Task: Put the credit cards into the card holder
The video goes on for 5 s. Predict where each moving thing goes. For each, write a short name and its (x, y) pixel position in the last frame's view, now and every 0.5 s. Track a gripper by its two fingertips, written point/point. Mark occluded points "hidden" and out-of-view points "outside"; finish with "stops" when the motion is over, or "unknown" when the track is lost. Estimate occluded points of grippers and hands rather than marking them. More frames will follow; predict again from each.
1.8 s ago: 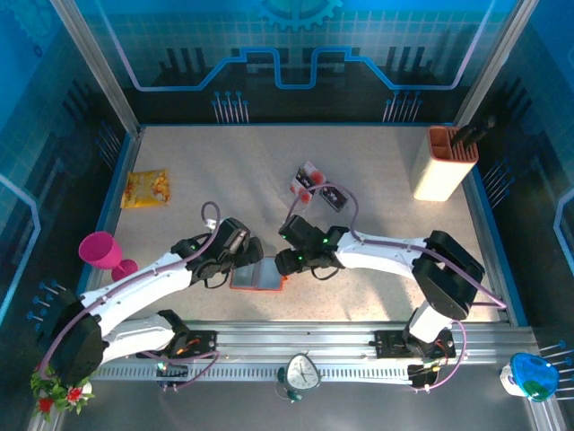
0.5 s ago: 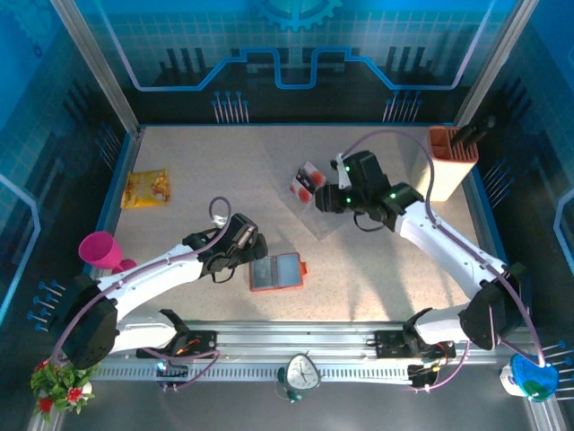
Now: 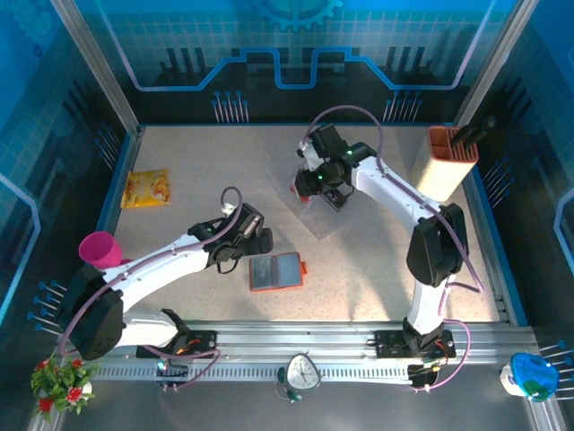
red and white credit card: (301, 191) (301, 191) (301, 191) (300, 191) (300, 191) (289, 187) (285, 240) (280, 250) (280, 254) (278, 258) (277, 261)
robot's left gripper: (232, 243)/(264, 240) (228, 259)/(259, 252) (227, 257)/(258, 250) (226, 257)/(258, 250) (226, 257)/(258, 250) (227, 253)/(259, 247) (225, 259)/(257, 255) (227, 269)/(259, 267) (226, 275)/(258, 274) (222, 278)/(254, 276) (222, 279)/(254, 277)
robot's right gripper: (301, 190)/(313, 185) (293, 190)/(302, 185) (296, 191)/(304, 186) (299, 190)/(302, 188) (297, 190)/(297, 190) (293, 184)/(293, 184) (292, 247)/(293, 247) (287, 250)/(288, 250) (287, 253)/(287, 253) (286, 257)/(286, 257) (283, 259)/(284, 259)

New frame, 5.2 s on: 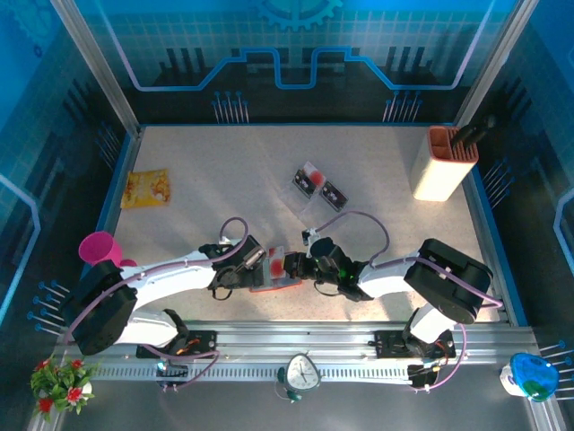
red and white credit card: (276, 262) (276, 264) (276, 266) (276, 268) (275, 271) (273, 272) (270, 272) (268, 272) (266, 272) stops
robot's left gripper: (222, 279)/(254, 277) (222, 280)/(254, 277) (222, 280)/(254, 277) (222, 280)/(254, 277) (223, 280)/(254, 277) (223, 280)/(254, 277) (217, 275)/(249, 271) (211, 275)/(243, 270) stops
robot's right gripper: (284, 261)/(284, 261) (284, 264)/(284, 264) (284, 265)/(284, 265) (284, 267)/(285, 267) (286, 270)/(286, 270) (278, 272)/(279, 272) (278, 264)/(283, 263) (275, 265)/(276, 265) (270, 271)/(271, 271) (271, 267)/(271, 267) (278, 265)/(278, 265)

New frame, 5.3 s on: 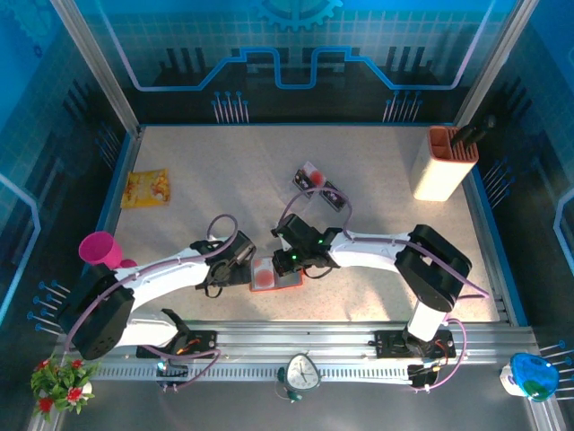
robot's left gripper: (208, 279)/(240, 275) (210, 279)/(242, 275) (210, 278)/(242, 275) (207, 273)/(240, 268) (208, 277)/(241, 272) (211, 280)/(243, 274) (210, 272)/(242, 266) (218, 253)/(249, 244) (231, 259)/(260, 249) (241, 263)/(268, 253) (243, 263)/(271, 254)
robot's right gripper: (277, 266)/(278, 266) (274, 269)/(275, 268) (271, 270)/(271, 269) (271, 268)/(272, 267) (272, 271)/(272, 271) (270, 277)/(271, 277) (274, 265)/(275, 265) (284, 266)/(284, 266) (292, 272)/(292, 272) stops

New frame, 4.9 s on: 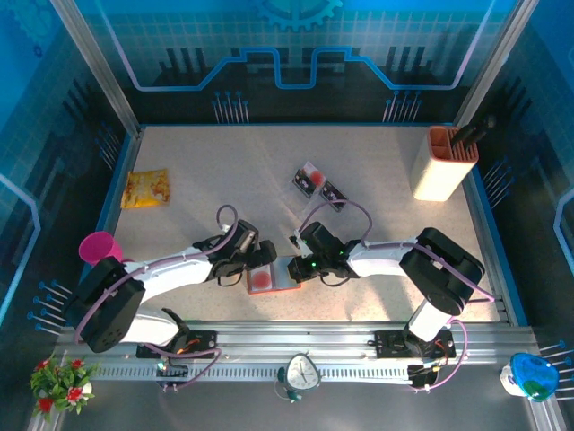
orange card holder: (274, 275) (275, 274) (278, 273) (283, 272) (288, 272) (292, 272) stops
red and white credit card: (260, 276) (262, 273) (265, 271) (269, 270) (278, 271) hidden hidden hidden hidden hidden hidden
robot's left gripper: (243, 263)/(270, 254) (250, 263)/(279, 256) (259, 250)/(286, 241) (265, 250)/(291, 239) (277, 254)/(302, 245) (291, 263)/(317, 255) (292, 262)/(318, 255) (288, 241)/(314, 233) (255, 228)/(284, 220) (243, 236)/(273, 229) (249, 239)/(279, 235)
robot's right gripper: (291, 272)/(291, 272) (291, 272)/(291, 272) (291, 272)/(291, 272) (299, 265)/(300, 265) (327, 255)/(327, 255) (333, 260)/(334, 260) (340, 263)/(341, 263) (335, 268)/(335, 268) (305, 271)/(305, 270) (284, 272)/(285, 272) (300, 284)/(301, 284)

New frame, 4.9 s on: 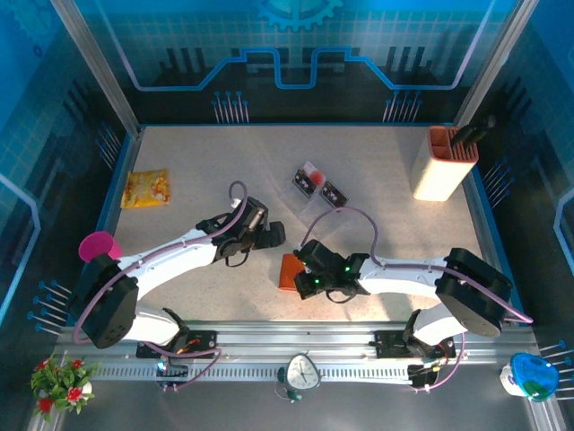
robot's left gripper: (247, 238)/(278, 234) (254, 248)/(284, 246) (258, 263)/(288, 265) (256, 269)/(286, 273) stops
robot's right gripper: (299, 284)/(299, 284) (301, 285)/(302, 285) (302, 285)/(302, 285) (303, 282)/(304, 281) (318, 268)/(324, 267) (306, 269)/(315, 267) (308, 271)/(311, 270) (309, 270)/(309, 270) (303, 270)/(304, 270) stops

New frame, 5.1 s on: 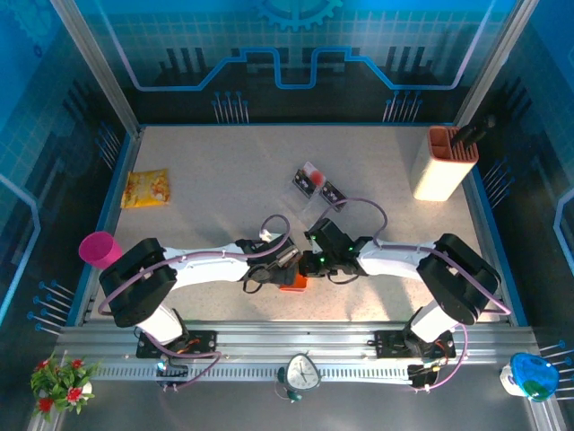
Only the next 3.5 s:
robot's left gripper: (255, 268)/(286, 273) (253, 269)/(284, 273) (247, 255)/(280, 257) (195, 210)/(229, 202) (155, 210)/(187, 197) (179, 208)/(211, 205) (182, 202)/(212, 200) (182, 201)/(212, 199)
robot's right gripper: (302, 270)/(302, 270) (297, 268)/(304, 268) (314, 243)/(328, 245) (346, 221)/(377, 222) (378, 207)/(412, 207) (377, 214)/(408, 212) (371, 198)/(401, 194) (371, 199)/(401, 196)

